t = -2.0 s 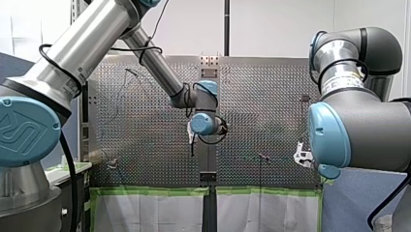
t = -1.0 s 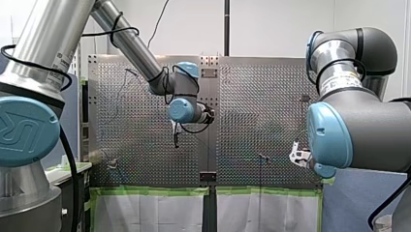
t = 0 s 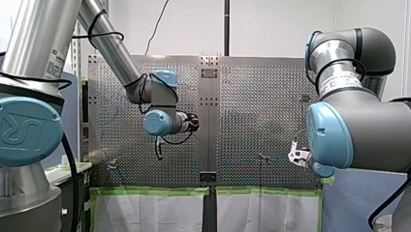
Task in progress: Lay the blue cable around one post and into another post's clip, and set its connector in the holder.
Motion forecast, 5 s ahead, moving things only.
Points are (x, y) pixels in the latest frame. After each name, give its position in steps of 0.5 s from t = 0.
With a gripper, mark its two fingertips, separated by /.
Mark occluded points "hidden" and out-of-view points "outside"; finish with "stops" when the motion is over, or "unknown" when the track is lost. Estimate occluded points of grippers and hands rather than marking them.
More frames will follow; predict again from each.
blue cable: (180, 119) (180, 121) (181, 121) (182, 119) (184, 117) (184, 115) (184, 123) (185, 162) (186, 200) (187, 224) (185, 226)
left gripper: (197, 120)/(195, 124) (192, 126)/(190, 130) (189, 129)/(187, 135) (189, 129)/(187, 137) (188, 129)/(186, 139) (187, 130)/(185, 141) (186, 131)/(184, 142) stops
right gripper: (315, 144)/(315, 154) (315, 137)/(315, 147) (315, 129)/(315, 139) (313, 120)/(313, 130) (311, 111)/(311, 121) (311, 104)/(311, 115) (314, 103)/(314, 113) (316, 100)/(316, 110) (318, 97)/(318, 107) (320, 95)/(320, 105) (322, 94)/(322, 104)

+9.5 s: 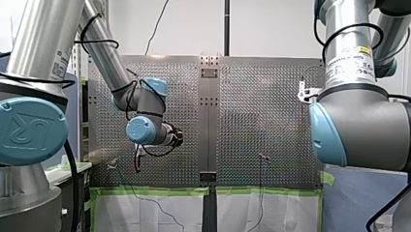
left gripper: (182, 131)/(180, 142) (181, 131)/(180, 142) (181, 131)/(179, 142) (181, 131)/(179, 142) (182, 131)/(180, 142) (182, 132)/(180, 143) (183, 134)/(181, 144) (193, 137)/(190, 147) (201, 144)/(198, 151) (204, 151)/(202, 154) (205, 153)/(204, 155)

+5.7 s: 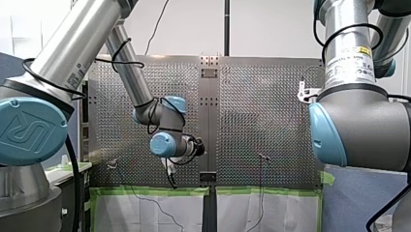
left gripper: (207, 152)/(205, 154) (225, 161)/(223, 163) (242, 177)/(240, 179) (249, 188)/(247, 191) (252, 194)/(249, 200) (255, 203)/(251, 210) (258, 215)/(252, 222) (262, 225)/(256, 230) (268, 219)/(262, 226) (268, 197)/(263, 204) (271, 180)/(265, 187)

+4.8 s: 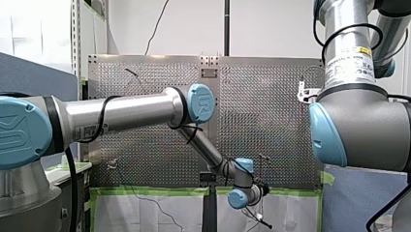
blue cable: (183, 227) (183, 227) (183, 227) (183, 227) (183, 227) (183, 227) (183, 227) (181, 228) (183, 227) (194, 217) (195, 207)
left gripper: (270, 187)/(265, 194) (271, 170)/(265, 178) (268, 161)/(261, 169) (266, 170)/(259, 177) (264, 178)/(257, 183) (262, 179)/(257, 182) (259, 178)/(256, 180) (252, 179)/(249, 181) (247, 174)/(244, 176) (243, 165)/(240, 167) (238, 156)/(235, 158)

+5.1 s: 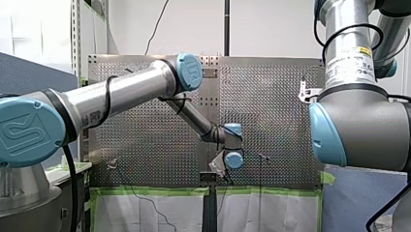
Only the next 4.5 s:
blue cable: (195, 205) (189, 191) (188, 181) (187, 174) (187, 164) (185, 152) (183, 141) (182, 137) (181, 134) (178, 129)
left gripper: (237, 154)/(234, 156) (230, 145)/(227, 147) (225, 141)/(223, 142) (222, 137)/(219, 139) (218, 129)/(216, 131) (209, 119)/(207, 121) (201, 109)/(198, 110) (197, 101)/(194, 103) (189, 96)/(187, 98) (179, 91)/(176, 93)

